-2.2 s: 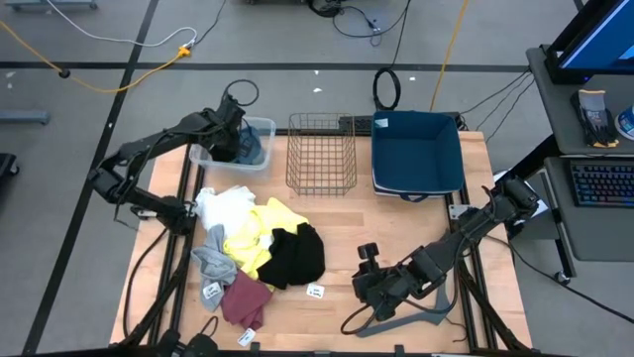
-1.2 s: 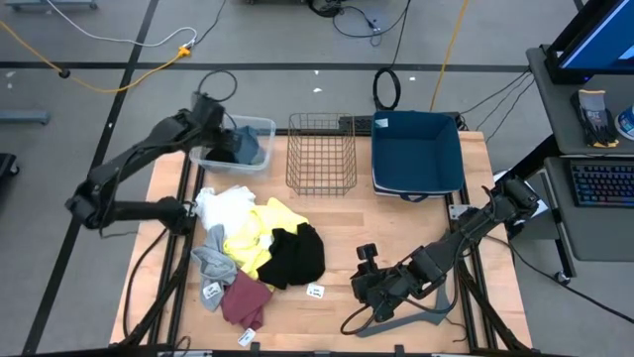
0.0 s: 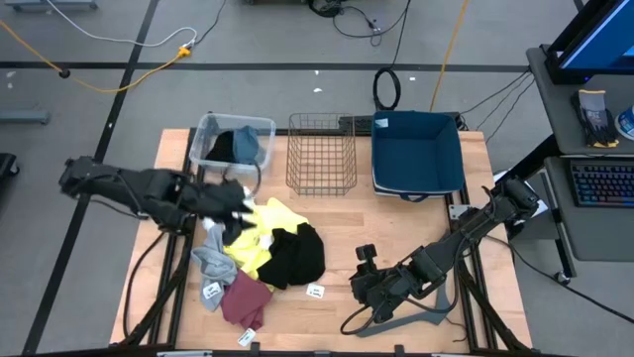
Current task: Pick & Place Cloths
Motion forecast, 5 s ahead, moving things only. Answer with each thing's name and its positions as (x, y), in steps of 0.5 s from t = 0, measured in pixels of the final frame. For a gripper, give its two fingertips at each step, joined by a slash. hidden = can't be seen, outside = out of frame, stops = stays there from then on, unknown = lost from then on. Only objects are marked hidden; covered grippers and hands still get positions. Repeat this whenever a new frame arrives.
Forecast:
gray cloth: (213, 266) (213, 266) (213, 266) (213, 266) (212, 266) (212, 266) (213, 269) (231, 271) (259, 269) (276, 262) (287, 266)
robot's left gripper: (255, 213)/(258, 226) (240, 259)/(243, 274) (219, 266)/(224, 281) (209, 264)/(215, 278) (211, 272)/(211, 274) (208, 277)/(208, 277) (207, 278)/(207, 278) (227, 281)/(227, 281) (242, 263)/(242, 263) (267, 255)/(267, 255) (279, 254)/(279, 254)
robot's right gripper: (353, 290)/(350, 280) (350, 291)/(348, 281) (350, 291)/(348, 281) (347, 294)/(345, 283) (346, 294)/(344, 284) (346, 295)/(344, 285) (341, 299)/(338, 288) (331, 305)/(327, 295) (322, 302)/(318, 293) (309, 287)/(305, 275) (301, 275)/(299, 254)

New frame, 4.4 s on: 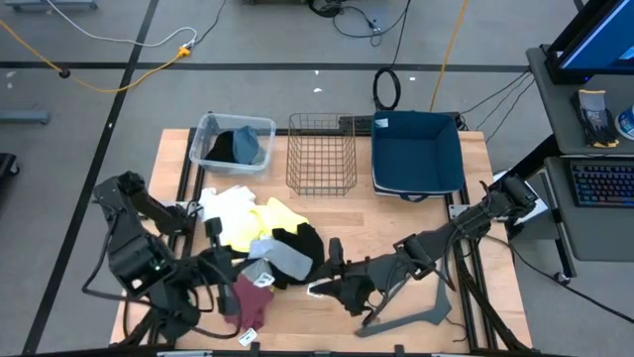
gray cloth: (274, 262) (285, 265) (295, 269) (294, 266) (291, 262) (285, 251) (293, 222) (298, 183) (313, 137) (319, 124) (318, 134)
robot's left gripper: (263, 256)/(263, 256) (277, 251)/(277, 251) (291, 260)/(291, 260) (298, 266)/(298, 266) (297, 268)/(297, 268) (286, 260)/(286, 266) (263, 241)/(264, 251) (252, 247)/(254, 257) (247, 245)/(250, 254) stops
robot's right gripper: (310, 289)/(306, 279) (303, 282)/(299, 261) (296, 264)/(294, 240) (294, 249)/(293, 228) (293, 245)/(293, 245) (295, 233)/(295, 233) (297, 209)/(297, 209) (303, 164)/(303, 164) (325, 107)/(325, 107) (330, 100)/(330, 100) (320, 122)/(320, 122)

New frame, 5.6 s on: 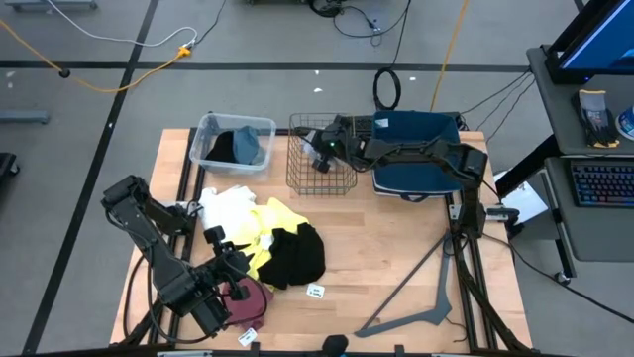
robot's left gripper: (249, 243)/(253, 252) (250, 244)/(253, 253) (248, 248)/(252, 256) (249, 256)/(253, 264) (253, 271)/(256, 280) (245, 286)/(251, 297) (231, 291)/(242, 304) (227, 293)/(238, 306) (232, 301)/(236, 306) (231, 309)/(231, 310) (234, 306)/(234, 306)
robot's right gripper: (318, 138)/(318, 138) (316, 150)/(317, 148) (316, 155)/(319, 145) (320, 145)/(325, 133) (325, 151)/(329, 137) (330, 160)/(334, 147) (330, 161)/(334, 147) (330, 161)/(334, 147) (327, 169)/(331, 156) (327, 202)/(326, 188) (335, 228)/(333, 214)

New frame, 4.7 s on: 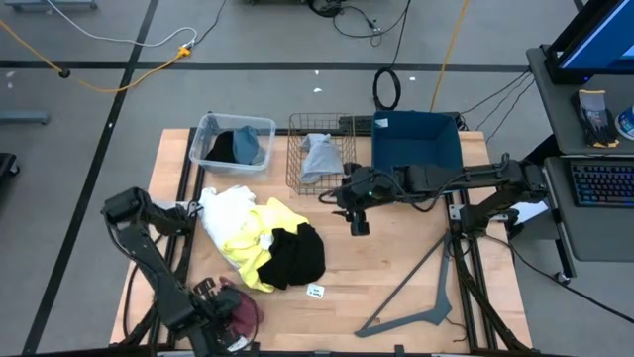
maroon cloth: (239, 308) (243, 296) (262, 271) (287, 250) (301, 227) (316, 222) (325, 226) (325, 232) (321, 236) (314, 226) (313, 190)
robot's left gripper: (230, 310)/(230, 311) (239, 301)/(239, 301) (257, 278)/(257, 279) (285, 255)/(285, 256) (301, 228)/(301, 228) (313, 221)/(313, 222) (327, 232)/(327, 233) (327, 235)/(328, 237) (319, 244)/(319, 248) (292, 257)/(292, 273) (256, 255)/(261, 271)
robot's right gripper: (332, 212)/(331, 197) (334, 238)/(332, 224) (325, 262)/(321, 247) (326, 270)/(321, 252) (323, 258)/(321, 238) (321, 251)/(320, 231) (318, 233)/(320, 215) (319, 224)/(319, 223) (319, 223)/(319, 223) (319, 216)/(319, 216) (321, 179)/(321, 179)

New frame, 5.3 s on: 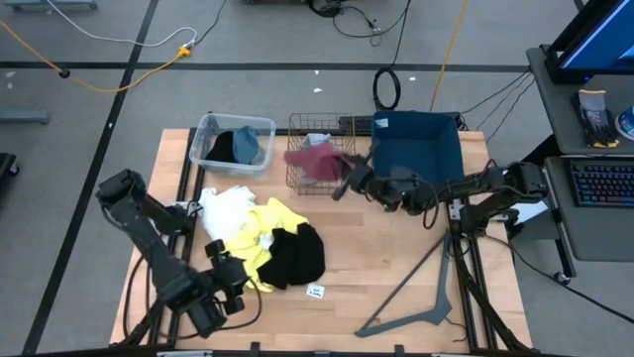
maroon cloth: (317, 162) (325, 139) (327, 131) (320, 137) (320, 144) (319, 150) (319, 156) (321, 158) stops
robot's left gripper: (245, 260)/(250, 275) (238, 265)/(242, 281) (238, 265)/(242, 282) (239, 264)/(243, 281) (240, 263)/(245, 279) (240, 263)/(245, 279) (240, 263)/(245, 279) (240, 264)/(245, 280) (242, 267)/(247, 284) (244, 270)/(249, 286) (270, 264)/(273, 281)
robot's right gripper: (330, 150)/(330, 150) (332, 125)/(332, 125) (336, 120)/(336, 120) (328, 126)/(328, 126) (320, 134)/(320, 134) (317, 146)/(318, 145) (318, 154)/(320, 149) (320, 162)/(325, 151) (319, 162)/(325, 147) (321, 184)/(325, 166) (334, 216)/(335, 199)

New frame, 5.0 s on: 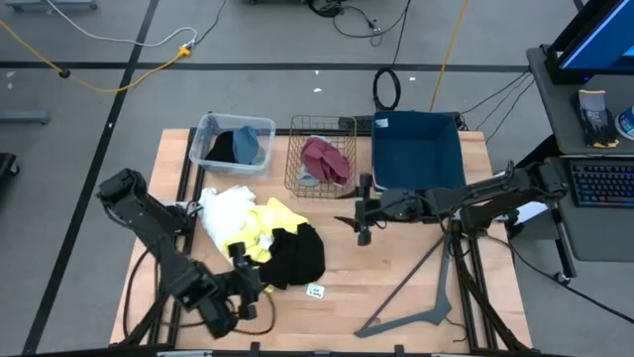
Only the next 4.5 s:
yellow cloth: (263, 237) (263, 237) (263, 237) (265, 238) (268, 240) (273, 246) (279, 254) (283, 260) stops
robot's left gripper: (270, 264)/(273, 281) (285, 243)/(288, 258) (284, 248)/(287, 263) (285, 250)/(287, 259) (287, 255)/(287, 255) (282, 255)/(282, 256) (278, 251)/(278, 253) (280, 250)/(280, 254) (282, 248)/(282, 248) (289, 261)/(289, 262)
robot's right gripper: (334, 216)/(335, 199) (345, 237)/(344, 221) (348, 245)/(346, 228) stops

